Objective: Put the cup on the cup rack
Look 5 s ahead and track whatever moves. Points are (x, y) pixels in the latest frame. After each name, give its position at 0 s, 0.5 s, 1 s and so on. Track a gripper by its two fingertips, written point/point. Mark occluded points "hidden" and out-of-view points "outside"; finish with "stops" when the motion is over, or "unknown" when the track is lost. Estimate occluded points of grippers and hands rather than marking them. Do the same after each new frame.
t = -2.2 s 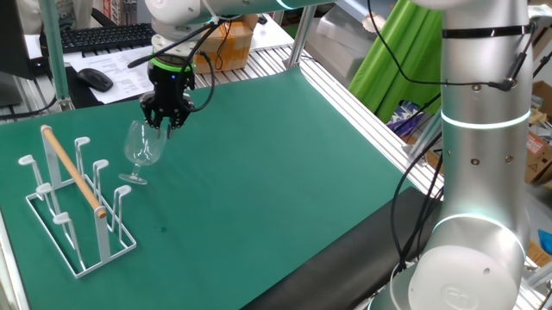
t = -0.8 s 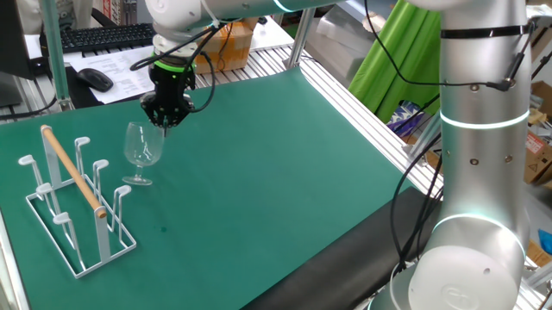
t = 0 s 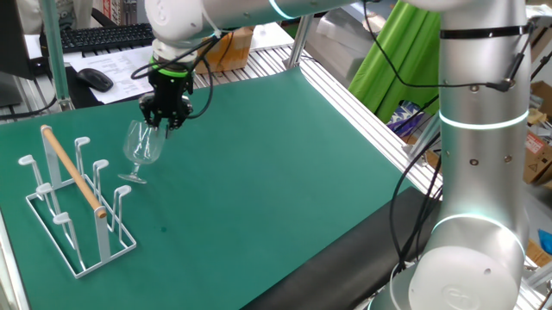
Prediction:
clear stemmed glass: (141, 147) (142, 147) (146, 146) (151, 147) (156, 149) (162, 152) (169, 155) (175, 158) (179, 159) (188, 163) (197, 166)
gripper: (159, 137)/(163, 137) (154, 138)/(168, 138) (156, 129)/(172, 130) (159, 124)/(175, 125) (159, 121)/(175, 122) (156, 127)/(172, 129) (151, 140)/(168, 142) (152, 147)/(169, 149) (152, 147)/(168, 149) (152, 148)/(169, 149) (166, 148)/(182, 148)

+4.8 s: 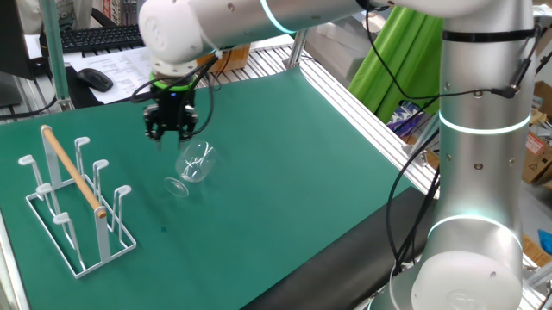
clear stemmed glass: (194, 164) (201, 168) (205, 170) stops
gripper: (165, 148)/(181, 148) (165, 148)/(181, 147) (166, 148)/(180, 147) (170, 149)/(178, 148) (171, 149)/(179, 148) (170, 149)/(178, 148) (176, 145)/(184, 144) (188, 146)/(195, 145) (197, 159)/(205, 159) (196, 170)/(204, 170) (190, 175)/(207, 177)

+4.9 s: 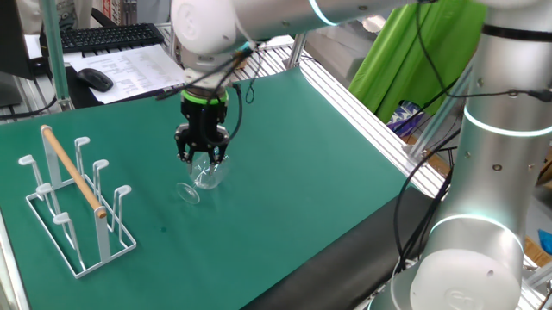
gripper: (194, 173)/(206, 174) (190, 177)/(206, 181) (188, 177)/(203, 183) (186, 177)/(200, 184) (186, 176)/(195, 181) (187, 176)/(194, 180) (185, 177)/(192, 180) (188, 177)/(195, 181) (185, 177)/(200, 183) stops

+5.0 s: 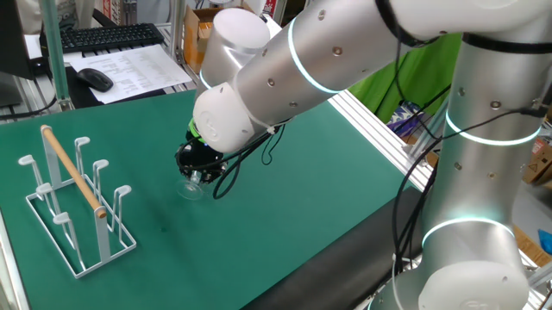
clear stemmed glass: (201, 168) (203, 168) (204, 168) (203, 168) (194, 172) (188, 177) (184, 184) (183, 186) (179, 188) stops
gripper: (189, 182)/(199, 185) (193, 184)/(197, 186) (195, 185)/(198, 186) (194, 185)/(197, 186) (189, 188)/(193, 189) (183, 193)/(187, 193) (179, 199)/(183, 200) (180, 198)/(184, 199) (175, 200)/(180, 200) (175, 202)/(179, 202) (172, 203)/(176, 203)

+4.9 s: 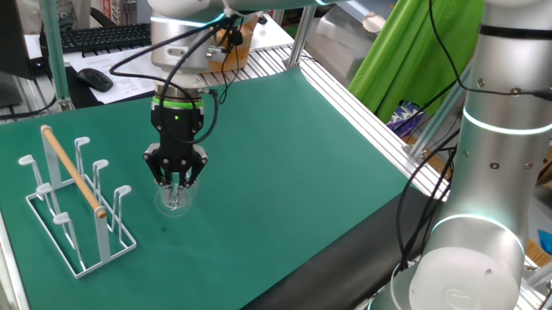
clear stemmed glass: (177, 190) (173, 190) (170, 195) (171, 202) (168, 204) (167, 207) (167, 208) (167, 205) stops
gripper: (172, 203)/(177, 203) (169, 203)/(174, 203) (165, 206)/(170, 206) (166, 214)/(171, 214) (163, 215)/(168, 215) stops

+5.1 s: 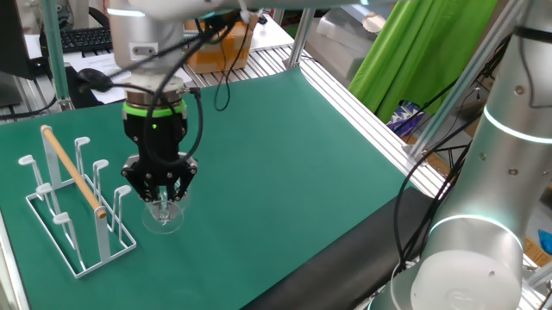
clear stemmed glass: (166, 201) (165, 200) (166, 195) (165, 195) (160, 206) (157, 214) (154, 220) (151, 224) (147, 227) stops
gripper: (162, 217)/(167, 217) (162, 216)/(167, 216) (163, 215)/(168, 216) (161, 215)/(166, 216) (155, 222)/(160, 222) (151, 232)/(156, 232) (148, 236)/(154, 236) (145, 243)/(151, 243) (144, 246)/(149, 245) (139, 245)/(145, 245) (137, 244)/(143, 244)

